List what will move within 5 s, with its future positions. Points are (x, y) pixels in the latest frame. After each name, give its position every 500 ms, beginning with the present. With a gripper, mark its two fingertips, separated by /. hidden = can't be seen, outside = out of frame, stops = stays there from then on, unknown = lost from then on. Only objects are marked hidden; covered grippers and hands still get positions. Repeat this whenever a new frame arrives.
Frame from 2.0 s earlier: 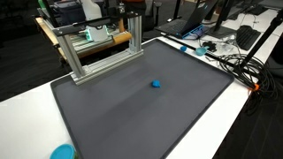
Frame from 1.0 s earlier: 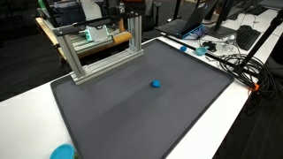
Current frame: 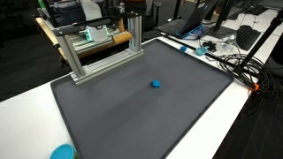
wooden roller: (122, 34) (122, 34) (122, 34) (122, 34) (122, 34) (123, 34) (124, 33) (126, 33) (131, 35) (141, 42) (151, 51)
gripper: (112, 6)/(128, 5) (112, 7)/(128, 6) (112, 7)/(128, 6) (114, 10)/(128, 8) (115, 12)/(126, 11) (116, 14)/(126, 11) (116, 14)/(123, 12) (118, 13)/(126, 11) (120, 7)/(130, 7) (142, 19)/(151, 17) (145, 26)/(153, 24)

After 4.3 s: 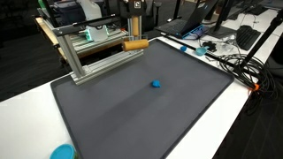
wooden roller: (135, 38) (147, 46) (155, 57) (161, 68) (161, 70) (160, 72) (157, 74) (157, 75) stops
gripper: (130, 10)/(139, 10) (142, 23)/(151, 21) (150, 35)/(158, 32) (157, 50)/(165, 47) (156, 55)/(165, 52) (157, 54)/(166, 51) (154, 56)/(163, 54) (154, 58)/(162, 56) (155, 58)/(163, 56) (155, 60)/(164, 58) (155, 60)/(164, 59)

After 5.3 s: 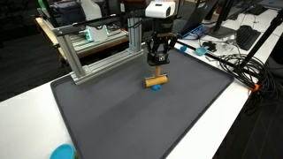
wooden roller: (157, 77) (157, 77) (157, 78) (157, 80) (157, 81) (157, 84) (156, 94) (155, 93) (154, 90) (151, 87) (148, 84)
blue dough lump: (156, 86) (156, 86) (156, 87) (156, 88) (156, 88) (156, 90) (156, 100) (155, 98) (153, 93) (151, 91) (148, 89)
gripper: (155, 61)/(164, 59) (155, 61)/(164, 60) (155, 62)/(164, 62) (155, 64)/(165, 63) (155, 65)/(165, 65) (155, 67)/(165, 67) (153, 75)/(163, 76) (152, 77)/(163, 76) (150, 73)/(159, 71) (147, 69)/(156, 67) (145, 68)/(153, 65)

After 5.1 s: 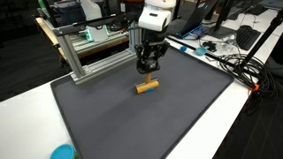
wooden roller: (148, 83) (146, 83) (145, 82) (162, 68) (168, 67) (168, 72) (161, 77) (154, 79) (142, 78) (137, 75) (130, 77)
gripper: (144, 68)/(153, 66) (142, 69)/(151, 67) (133, 63)/(145, 59) (152, 46)/(161, 40) (166, 34)/(172, 28) (168, 39)/(169, 34) (151, 52)/(149, 47) (145, 57)/(143, 52) (142, 54)/(137, 49) (134, 57)/(131, 51) (132, 59)/(129, 53)

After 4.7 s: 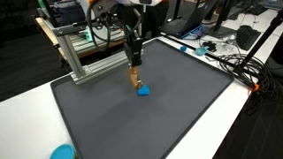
wooden roller: (135, 76) (128, 77) (126, 74) (126, 75) (134, 79) (140, 82) (141, 85) stops
gripper: (134, 59)/(131, 52) (129, 59)/(127, 53) (126, 57)/(128, 50) (126, 58)/(128, 51) (133, 60)/(133, 53) (138, 65)/(138, 58) (139, 66)/(139, 60) (140, 67)/(140, 60) (139, 70)/(139, 64) (140, 70)/(140, 64) (143, 70)/(142, 64)

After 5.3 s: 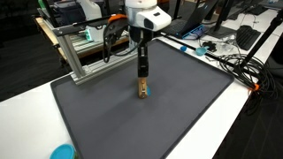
wooden roller: (142, 87) (152, 87) (160, 86) (153, 84) (151, 85) (148, 87) (147, 88) (146, 88) (145, 87) stops
gripper: (143, 71)/(142, 64) (148, 70)/(147, 64) (156, 70)/(155, 64) (147, 67)/(147, 60) (147, 69)/(148, 63) (141, 72)/(143, 65) (142, 72)/(144, 66) (144, 71)/(145, 65) (144, 70)/(145, 65) (143, 71)/(144, 65) (142, 71)/(143, 65)

